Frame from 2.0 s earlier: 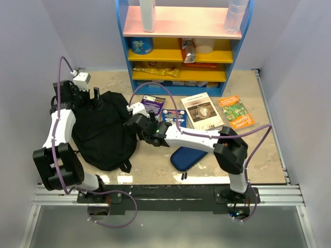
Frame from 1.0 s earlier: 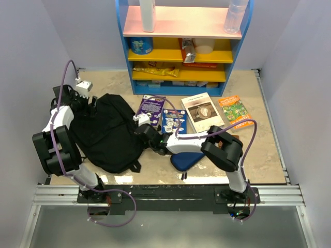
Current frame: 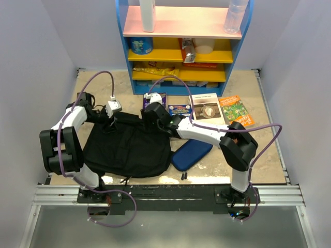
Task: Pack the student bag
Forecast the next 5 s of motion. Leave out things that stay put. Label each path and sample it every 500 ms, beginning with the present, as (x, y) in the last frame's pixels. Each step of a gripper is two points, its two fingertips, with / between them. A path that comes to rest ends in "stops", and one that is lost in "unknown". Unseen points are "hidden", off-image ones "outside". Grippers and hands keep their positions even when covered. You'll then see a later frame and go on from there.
black backpack: (127, 145) (127, 145) (127, 146) (127, 146) (127, 145) (127, 145) (127, 146) (126, 146) (125, 142) (123, 138) (121, 135)
left gripper: (105, 132)/(114, 128) (108, 135)/(117, 131) (110, 136)/(118, 132) (112, 134)/(118, 131) (112, 131)/(117, 129) (113, 131)/(117, 129) (113, 133)/(118, 131) (113, 134)/(118, 131) (109, 141)/(114, 138) (104, 148)/(110, 146) (100, 155)/(105, 153)
right gripper: (143, 122)/(149, 128) (140, 128)/(146, 133) (139, 130)/(144, 134) (133, 131)/(139, 135) (133, 128)/(138, 132) (134, 123)/(138, 127) (134, 122)/(137, 126) (134, 118)/(137, 120) (134, 114)/(136, 116) (133, 111)/(136, 113) (133, 107)/(135, 109)

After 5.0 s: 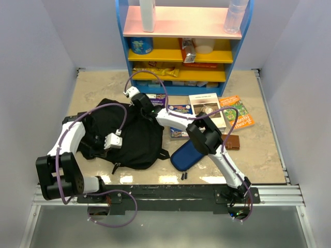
left gripper: (99, 156)/(105, 153) (100, 147)/(106, 145) (105, 131)/(110, 130) (105, 132)/(111, 130) (105, 131)/(110, 129) (107, 130)/(112, 128) (107, 131)/(112, 130) (101, 139)/(106, 137) (96, 147)/(102, 145) (96, 140)/(107, 136) (99, 134)/(111, 130)
right gripper: (133, 107)/(135, 109) (135, 108)/(137, 110) (138, 109)/(140, 111) (138, 110)/(140, 112) (138, 110)/(140, 112) (138, 110)/(140, 112) (137, 109)/(139, 111) (136, 108)/(138, 110) (134, 107)/(137, 109) (134, 107)/(137, 110) (132, 116)/(137, 120)

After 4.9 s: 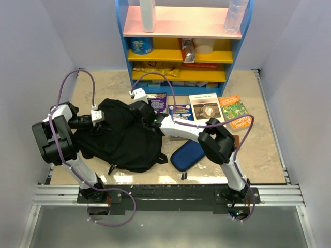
black backpack: (121, 136) (121, 136) (121, 137) (121, 138) (121, 138) (121, 138) (122, 140) (124, 142) (127, 145) stops
left gripper: (98, 134)/(111, 130) (106, 137)/(115, 134) (111, 139)/(119, 136) (111, 139)/(118, 137) (109, 140)/(116, 138) (104, 142)/(110, 140) (105, 145)/(112, 143) (106, 146)/(114, 143) (111, 145)/(121, 141) (116, 142)/(126, 137) (119, 133)/(126, 130)
right gripper: (132, 115)/(137, 118) (134, 125)/(140, 130) (129, 124)/(134, 128) (128, 128)/(134, 132) (127, 129)/(133, 132) (122, 114)/(126, 116) (121, 121)/(125, 123) (123, 130)/(128, 133) (132, 141)/(137, 143) (135, 142)/(139, 144) (135, 142)/(139, 144)

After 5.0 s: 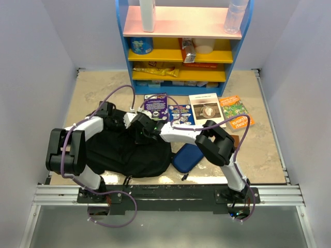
left gripper: (119, 133)/(126, 130) (116, 128)/(123, 125) (117, 147)/(129, 139) (122, 143)/(133, 135) (123, 143)/(134, 134) (122, 144)/(133, 135) (117, 134)/(119, 133) (115, 127)/(117, 126) stops
right gripper: (136, 142)/(139, 144) (135, 142)/(139, 144) (135, 142)/(139, 144) (136, 141)/(140, 143) (136, 141)/(140, 143) (136, 141)/(140, 143) (136, 141)/(139, 143) (135, 140)/(140, 142) (172, 116)/(181, 124) (207, 122)/(220, 137) (219, 132)/(231, 150)

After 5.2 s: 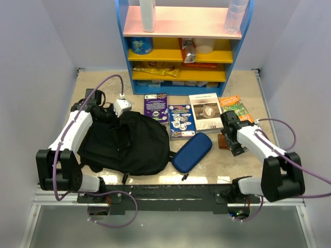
brown leather wallet: (229, 142) (228, 142) (228, 142) (218, 138) (163, 125) (133, 129) (130, 132) (134, 133) (136, 134) (135, 134) (133, 132)
right gripper: (224, 135)/(234, 154) (225, 136)/(233, 152) (225, 137)/(231, 149) (217, 134)/(221, 142) (162, 120)/(168, 127) (131, 126)/(138, 128) (129, 133)/(133, 128) (136, 134)/(135, 126) (137, 135)/(138, 127) (136, 137)/(140, 128) (133, 139)/(137, 127)

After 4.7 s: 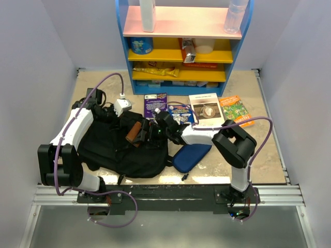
brown leather wallet: (135, 134) (133, 131) (130, 128) (131, 127) (135, 131) (137, 133) (130, 133) (125, 135) (127, 134) (130, 132) (133, 133)
right gripper: (135, 142)/(140, 130) (131, 138)/(135, 126) (128, 134)/(131, 123) (130, 137)/(134, 122) (134, 133)/(140, 131) (134, 130)/(142, 134) (125, 130)/(135, 133) (125, 134)/(129, 130) (128, 136)/(127, 128) (131, 134)/(128, 127) (134, 134)/(132, 127)

